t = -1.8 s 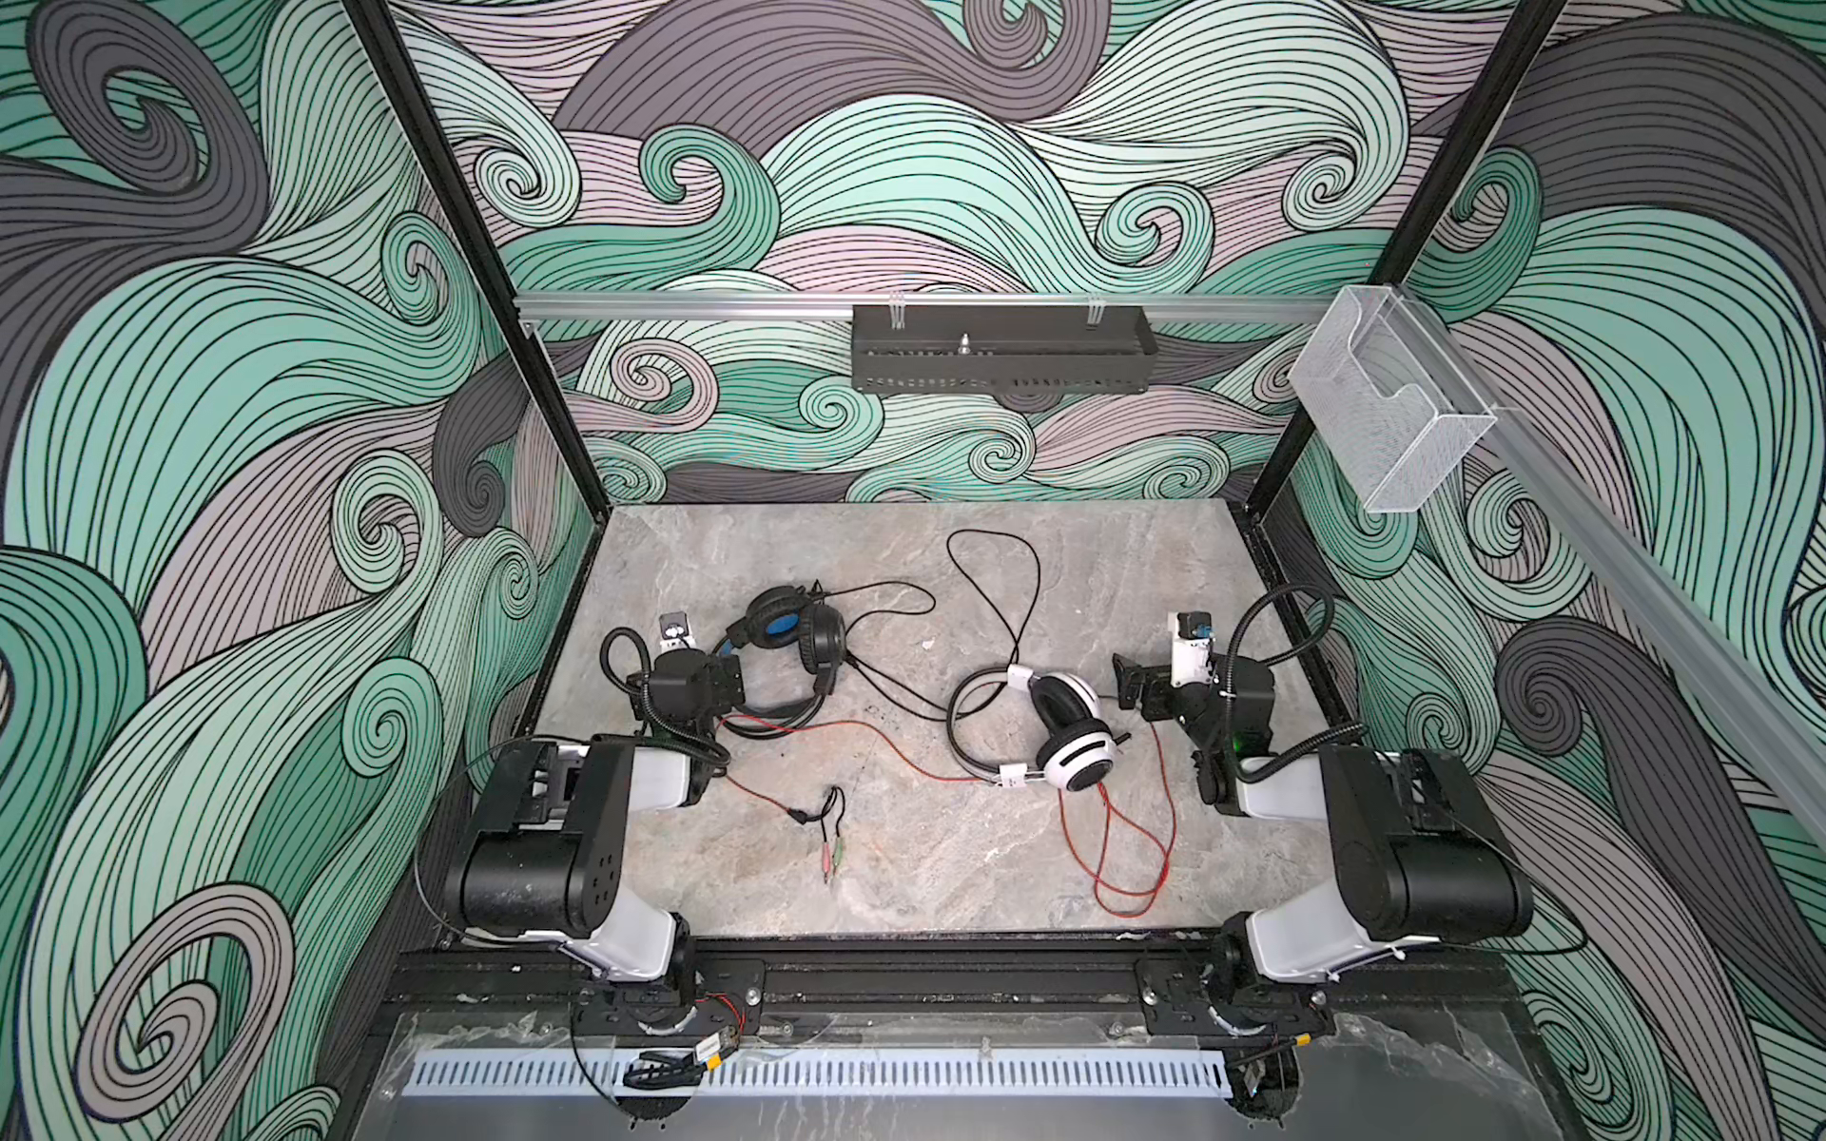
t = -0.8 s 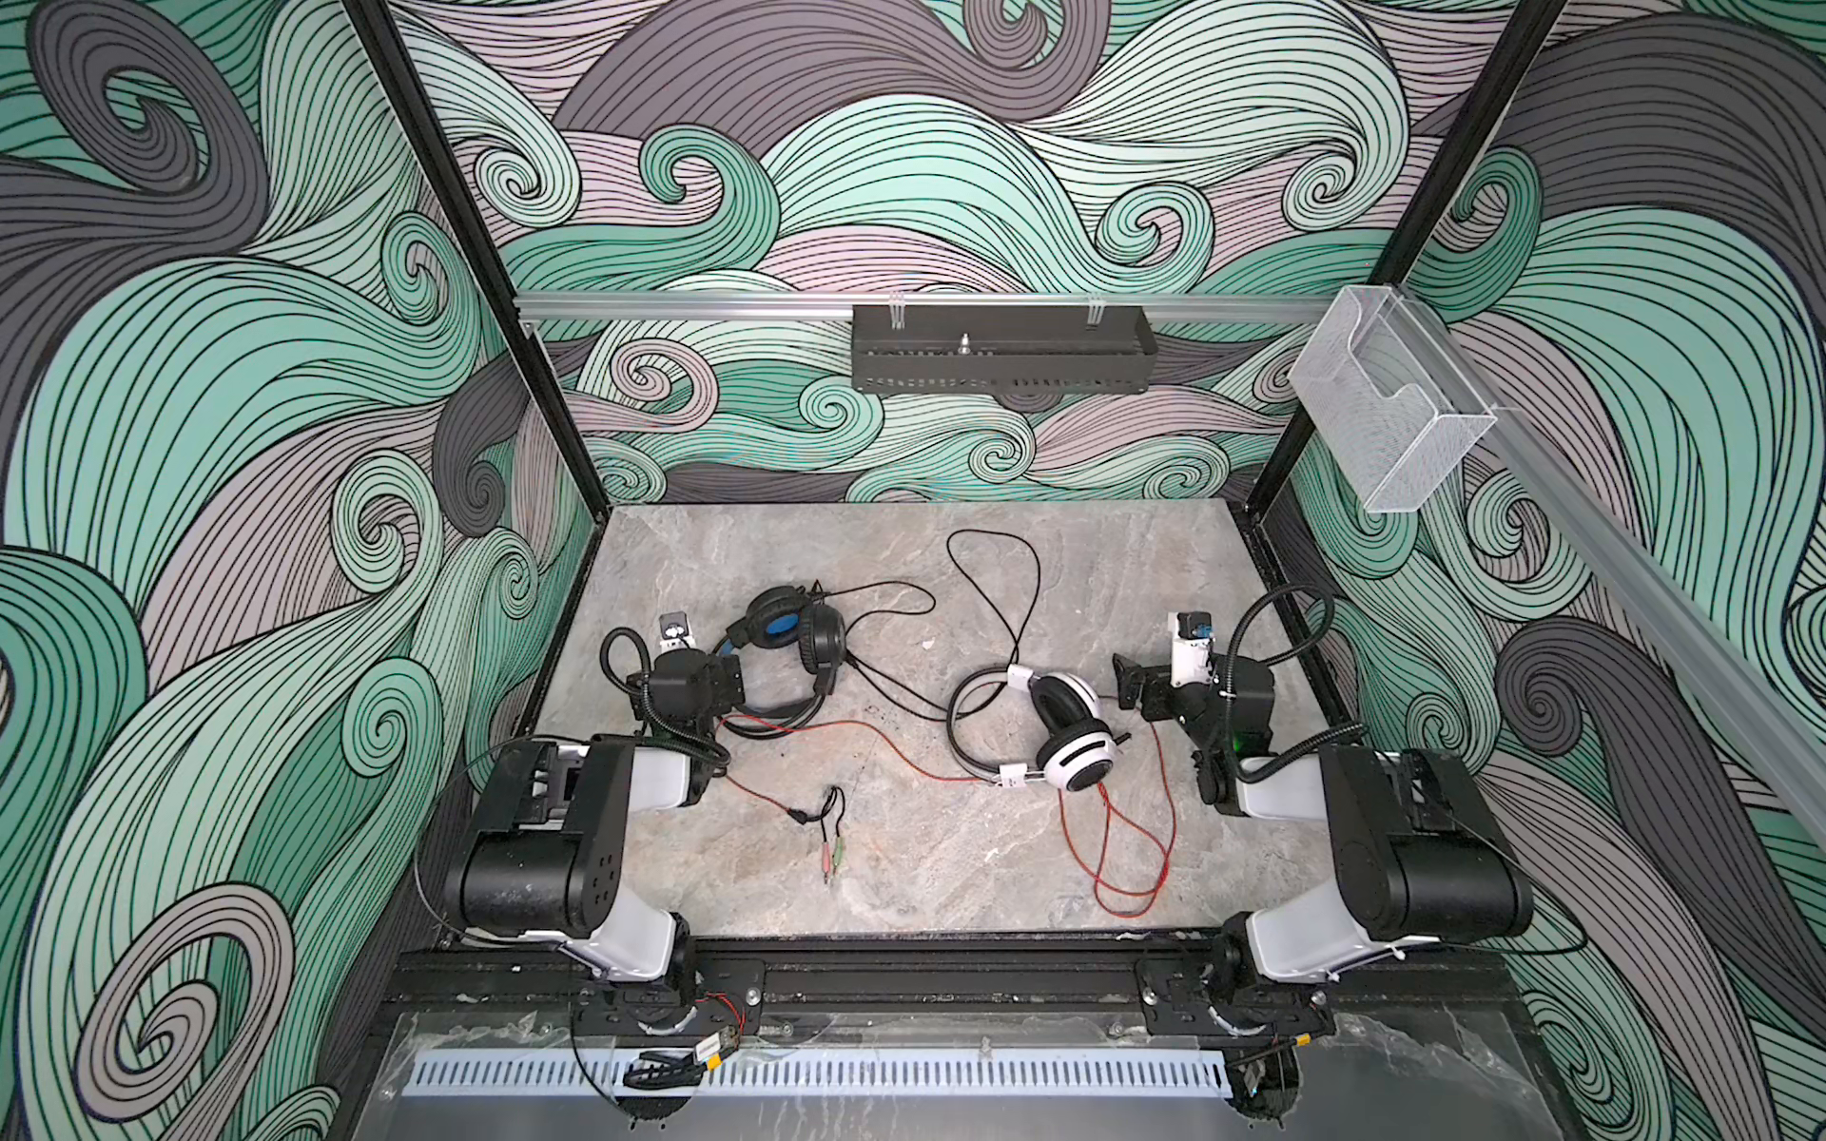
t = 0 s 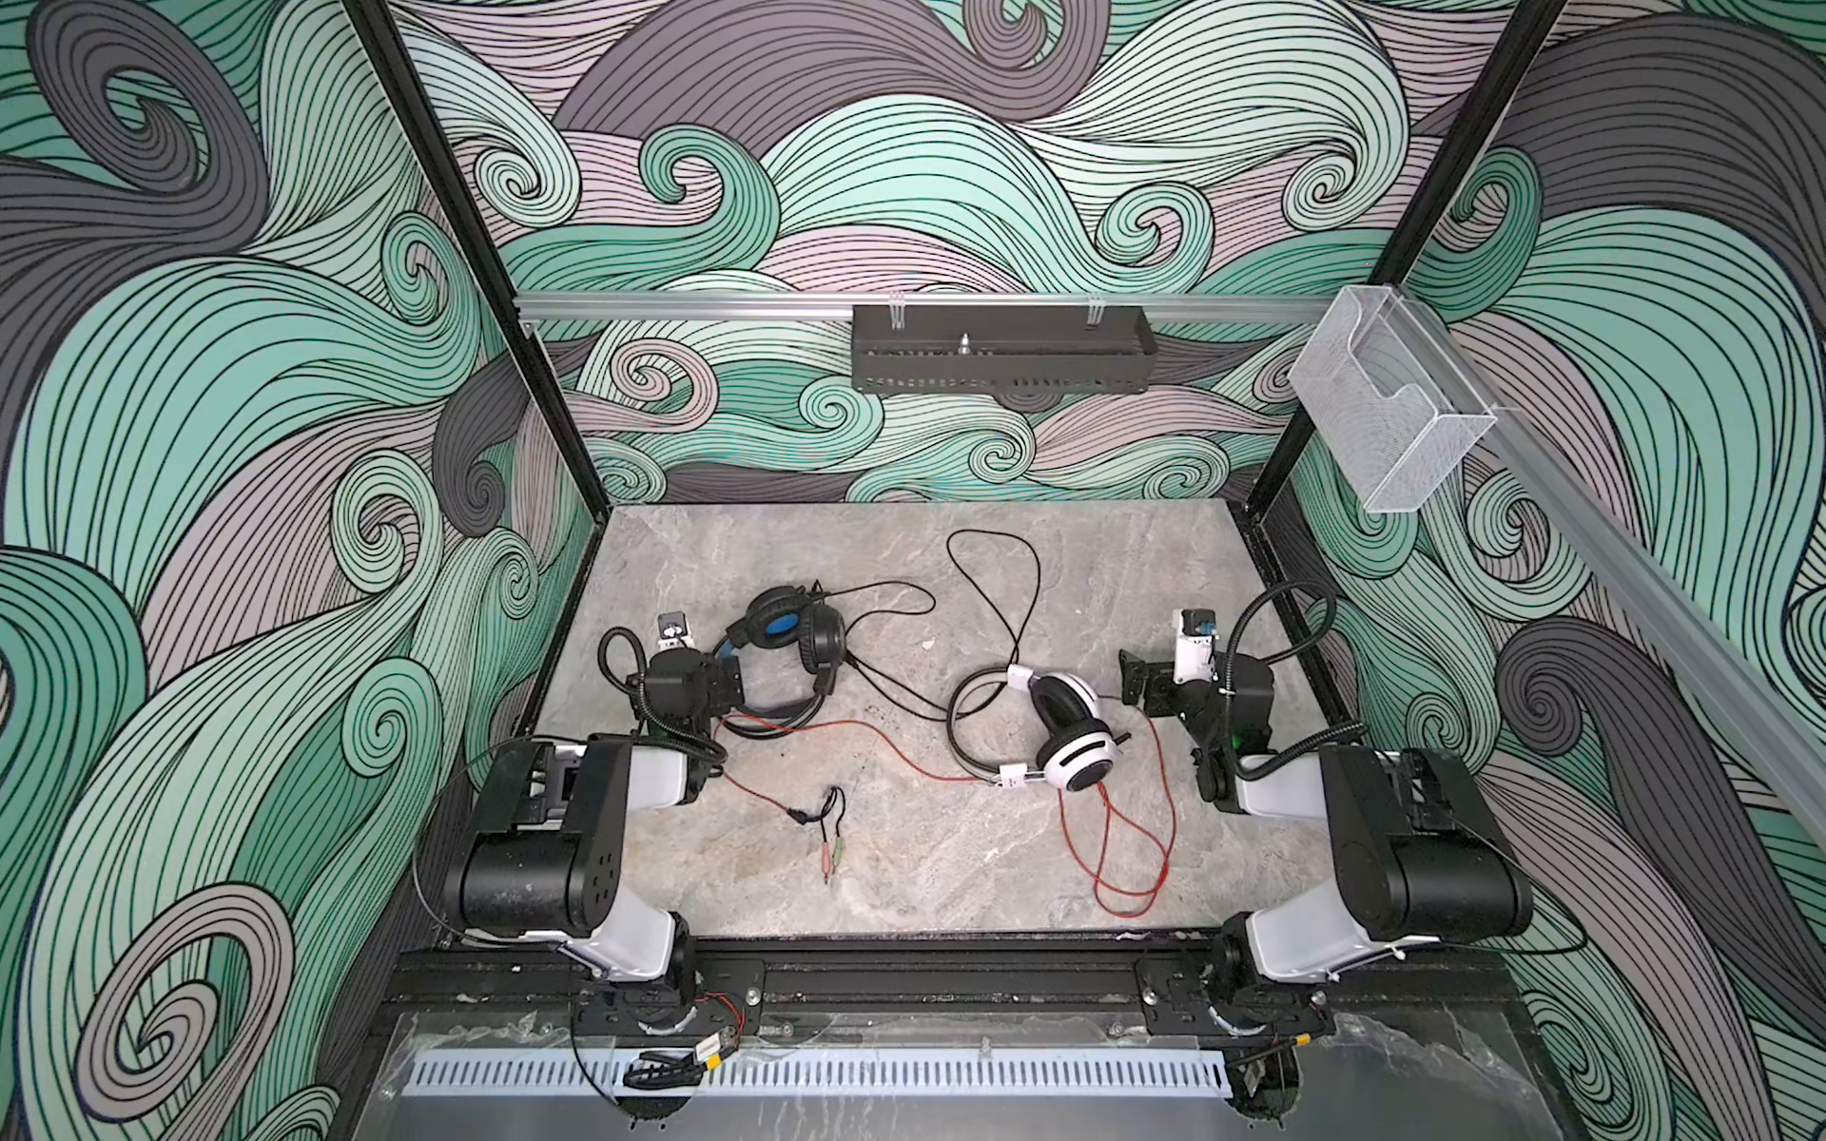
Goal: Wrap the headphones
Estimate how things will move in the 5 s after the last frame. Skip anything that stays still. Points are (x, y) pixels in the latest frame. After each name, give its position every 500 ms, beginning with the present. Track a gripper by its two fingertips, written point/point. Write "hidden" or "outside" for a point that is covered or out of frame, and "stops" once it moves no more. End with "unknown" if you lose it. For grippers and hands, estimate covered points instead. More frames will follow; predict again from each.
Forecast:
black and blue headphones: (785, 650) (785, 650) (785, 650) (785, 650) (785, 650) (785, 650) (809, 628) (837, 602) (855, 585) (862, 579) (868, 579)
robot's left gripper: (652, 672)/(719, 660) (652, 642)/(722, 630) (664, 662)/(729, 627) (728, 748)/(785, 711) (782, 787)/(843, 763) (699, 776)/(758, 742) (752, 705)/(810, 684) (816, 621)/(869, 603) (796, 649)/(851, 616) (790, 648)/(837, 609) (810, 643)/(834, 624)
robot's right gripper: (1122, 653)/(1187, 648) (1130, 601)/(1201, 601) (1090, 539)/(1161, 542) (1029, 628)/(1099, 608) (1019, 618)/(1089, 589) (1018, 635)/(1086, 603) (1020, 635)/(1089, 602) (1023, 628)/(1092, 593) stops

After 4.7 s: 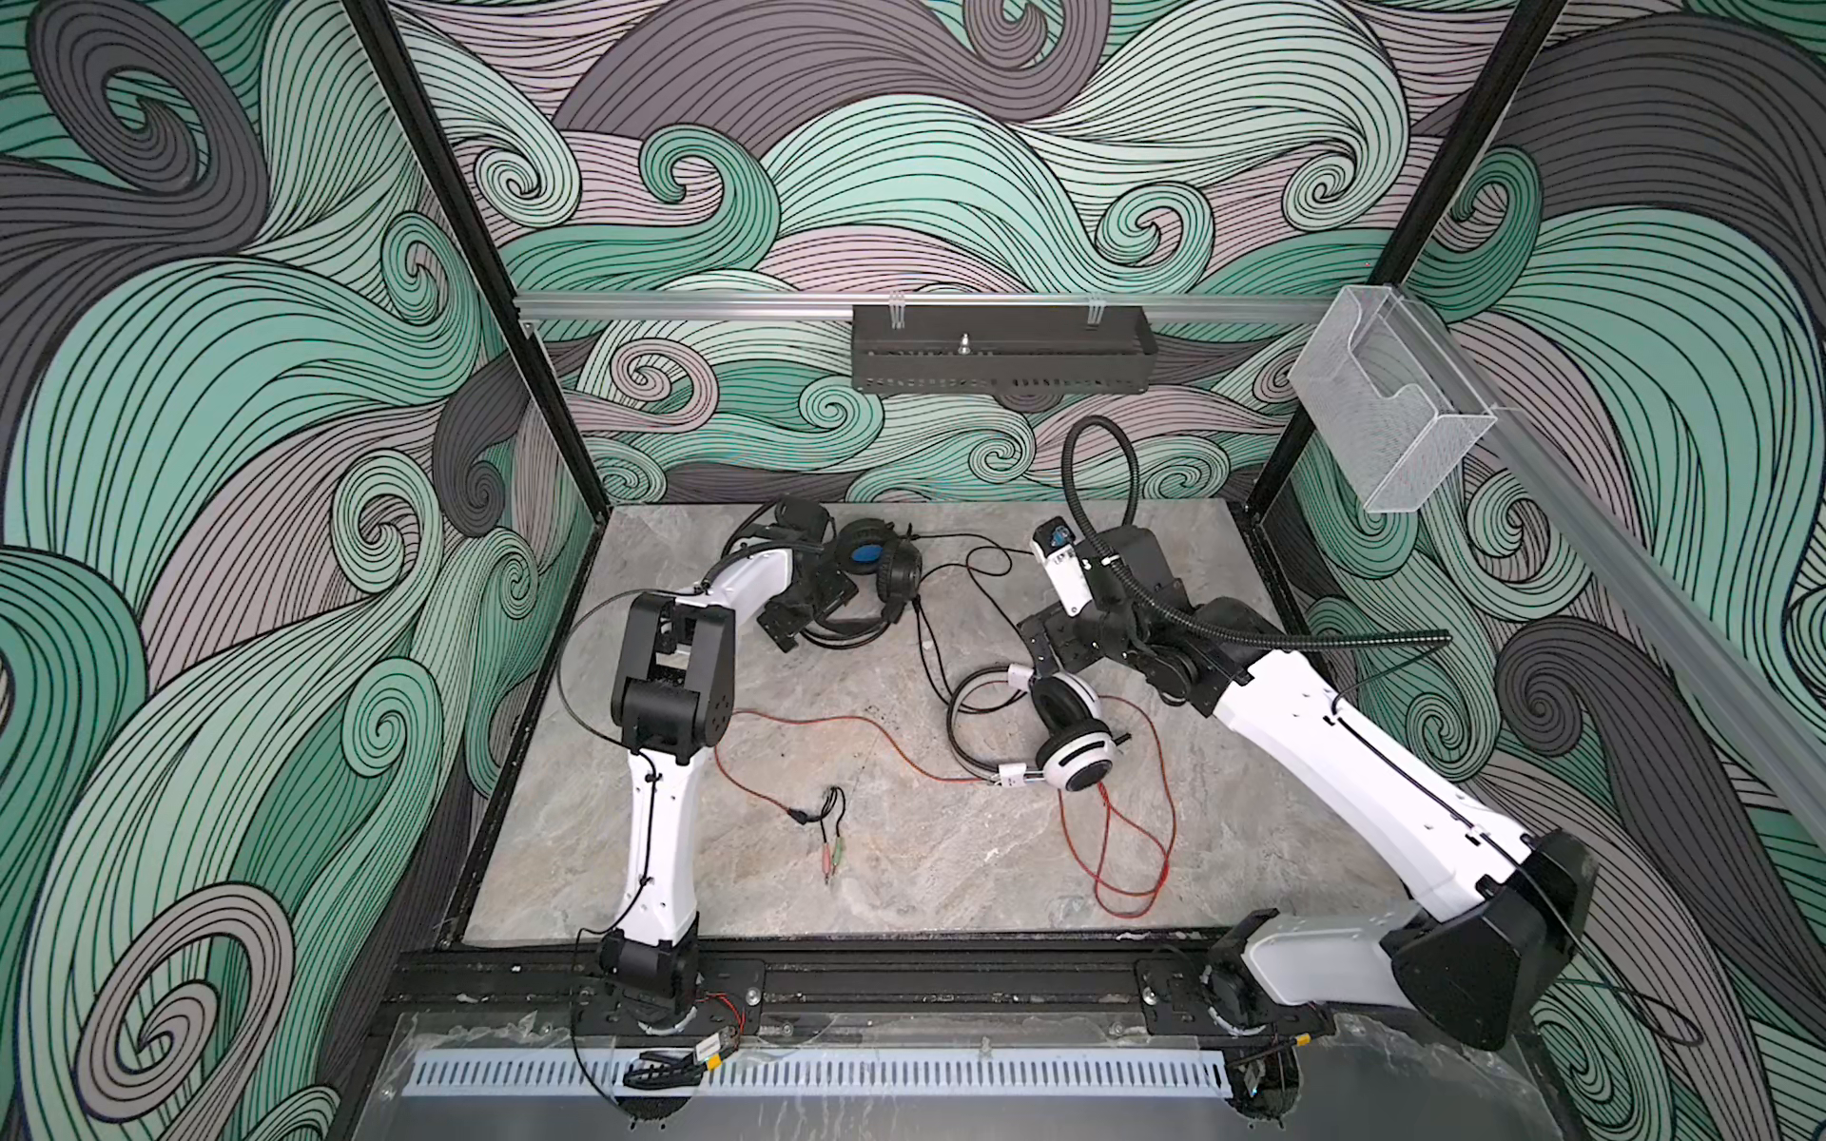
black and blue headphones: (862, 579) (873, 579) (861, 557) (890, 499) (903, 490) (916, 481) (918, 497) (917, 521) (916, 546) stops
robot's left gripper: (799, 643)/(844, 605) (814, 632)/(815, 631) (759, 555)/(760, 554) (778, 482)/(780, 482) (792, 446)/(794, 446) (793, 445)/(795, 445) (811, 465)/(813, 465) (807, 506)/(809, 506) (798, 544)/(800, 544) stops
robot's right gripper: (1025, 630)/(1092, 590) (1028, 614)/(1098, 573) (1018, 626)/(1084, 580) (976, 631)/(1028, 580) (973, 595)/(1021, 556) (963, 574)/(999, 534) (989, 610)/(1007, 584) (989, 617)/(1016, 577) (969, 637)/(989, 602) (981, 672)/(1010, 622) (965, 664)/(995, 616)

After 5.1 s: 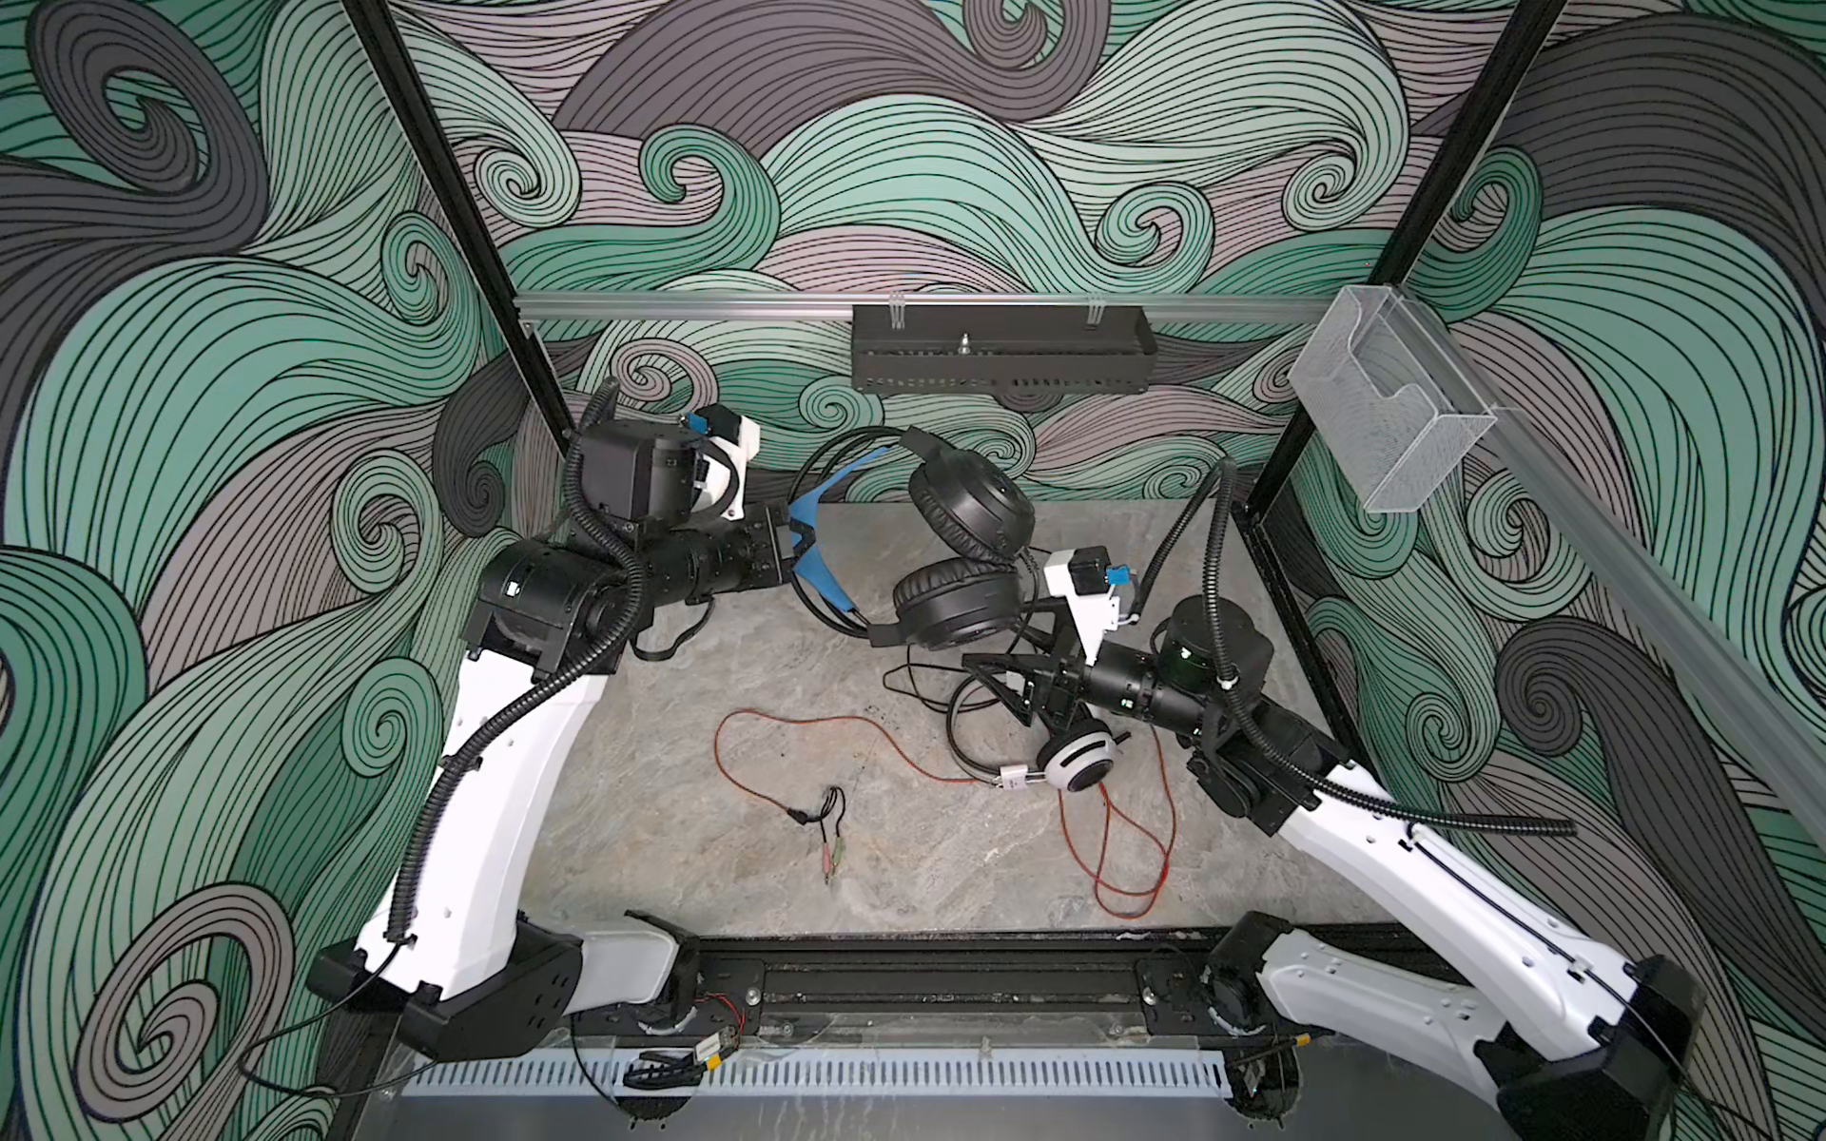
black and blue headphones: (927, 539) (927, 519) (927, 496) (894, 492) (846, 507) (830, 627) (899, 732) (914, 767) (928, 750) (950, 700) (973, 653)
robot's left gripper: (810, 537)/(812, 537) (808, 524)/(810, 523) (811, 511)/(813, 511) (796, 501)/(798, 500) (730, 544)/(732, 543) (711, 626)/(713, 626) (800, 674)/(802, 675) (824, 694)/(826, 695) (817, 676)/(818, 677) (833, 620)/(835, 621) (845, 602)/(847, 603)
robot's right gripper: (963, 658)/(992, 613) (950, 644)/(971, 612) (941, 616)/(963, 594) (945, 612)/(948, 608) (1042, 584)/(1044, 582) (1005, 598)/(1007, 595) (931, 607)/(932, 603) (938, 629)/(949, 601) (988, 609)/(1023, 566) (1004, 690)/(1046, 632) (947, 640)/(987, 594)

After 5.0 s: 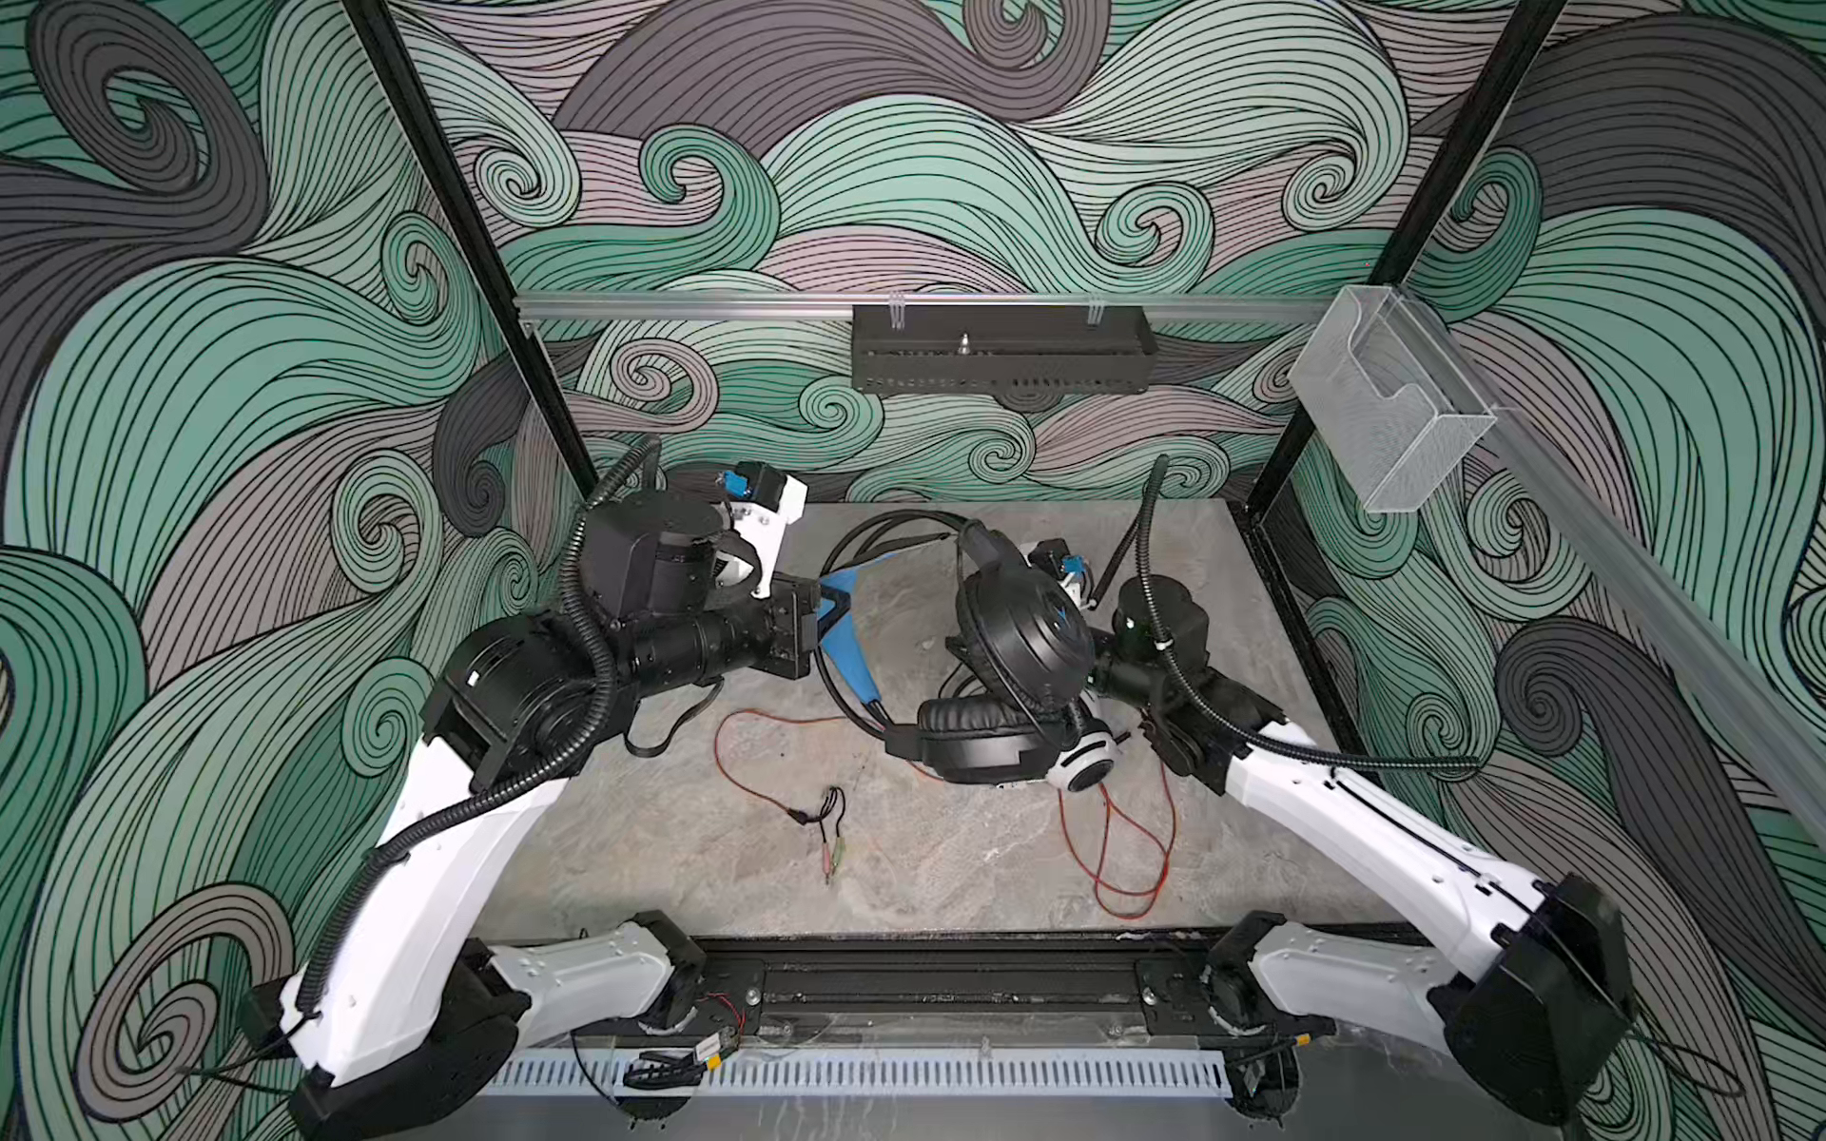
black and blue headphones: (973, 653) (987, 610) (992, 556) (985, 504) (927, 461) (889, 483) (902, 613) (904, 650) (907, 686) (910, 683) (912, 670)
robot's left gripper: (845, 602)/(847, 603) (858, 576)/(860, 576) (862, 536)/(864, 536) (859, 506)/(860, 505) (798, 461)/(800, 460) (766, 505)/(768, 504) (801, 585)/(803, 585) (799, 614)/(801, 615) (812, 626)/(813, 627) (798, 636)/(800, 637) (790, 623)/(792, 624)
robot's right gripper: (947, 640)/(987, 594) (926, 593)/(956, 564) (926, 602)/(940, 586) (928, 621)/(930, 619) (924, 675)/(926, 673) (920, 714)/(921, 711) (919, 683)/(920, 680) (937, 667)/(938, 663) (974, 684)/(976, 675) (1002, 675)/(1007, 658) (1069, 718)/(1118, 648)

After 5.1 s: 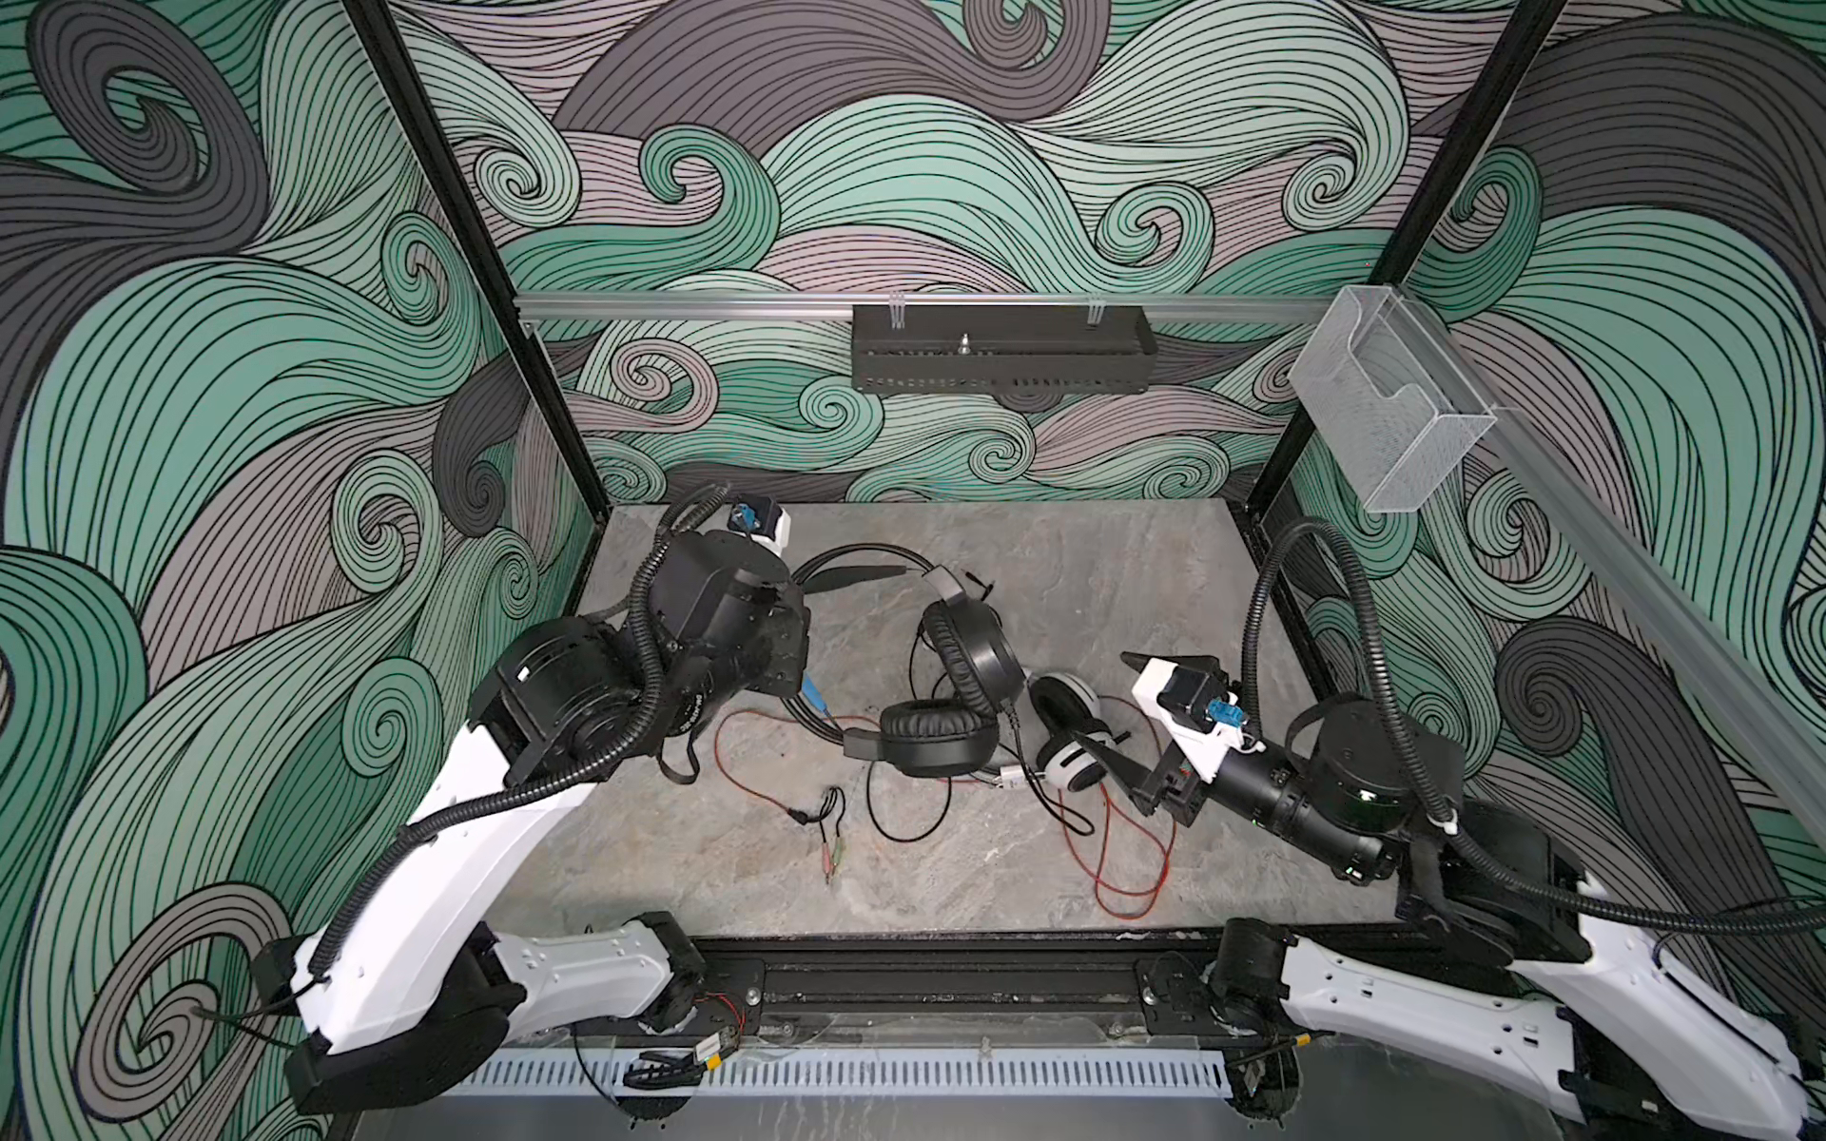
black and blue headphones: (913, 667) (919, 632) (934, 600) (950, 566) (951, 536) (940, 516) (919, 501) (852, 495) (789, 564) (811, 620) (878, 703)
robot's left gripper: (785, 617)/(787, 617) (779, 579)/(781, 580) (785, 559)/(787, 560) (804, 545)/(806, 545) (818, 542)/(820, 542) (814, 542)/(816, 541) (798, 534)/(799, 533) (733, 541)/(735, 540) (652, 596)/(654, 595) (672, 614)/(674, 614) (781, 662)/(782, 662)
robot's right gripper: (1070, 732)/(1117, 660) (1033, 799)/(1060, 721) (987, 808)/(1011, 751) (991, 775)/(1021, 730) (962, 755)/(989, 714) (947, 737)/(962, 711) (946, 717)/(946, 715) (1030, 693)/(1032, 691) (1123, 633)/(1126, 630) (1029, 627)/(1031, 623) (925, 599)/(926, 596)

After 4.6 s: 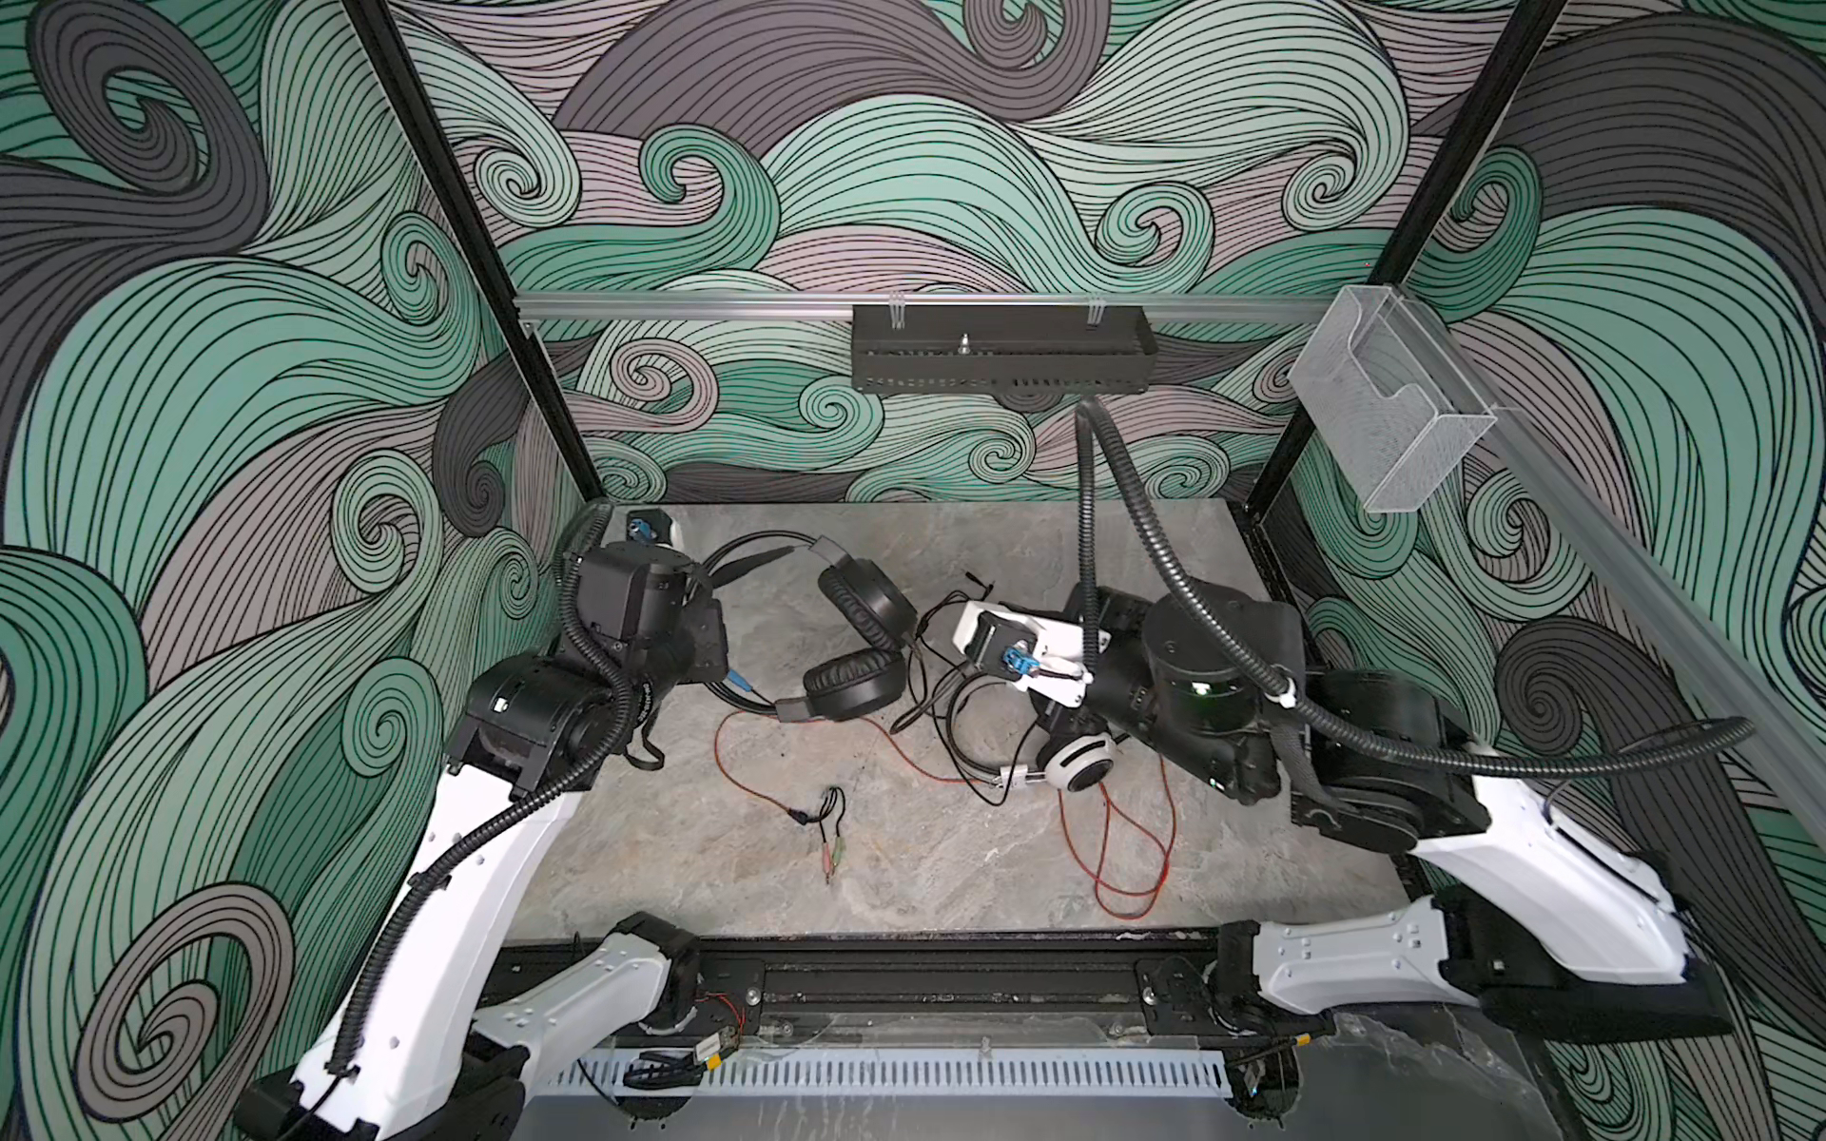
black and blue headphones: (819, 630) (893, 721) (914, 751) (923, 767) (927, 754) (939, 724) (950, 681) (960, 632) (951, 572) (939, 511) (919, 434)
robot's left gripper: (699, 620)/(702, 620) (787, 669)/(789, 669) (817, 692)/(819, 692) (821, 689)/(823, 690) (821, 680)/(822, 681) (825, 646)/(827, 647) (843, 619)/(845, 620) (846, 576)/(848, 576) (836, 547)/(838, 547) (817, 509)/(818, 508) (800, 474)/(802, 474)
robot's right gripper: (999, 609)/(1000, 605) (935, 597)/(936, 594) (950, 607)/(951, 603) (949, 621)/(960, 596) (956, 635)/(976, 596) (966, 658)/(999, 607) (957, 674)/(989, 625) (961, 688)/(986, 655) (951, 704)/(966, 685) (953, 710)/(954, 709) (962, 726)/(964, 724)

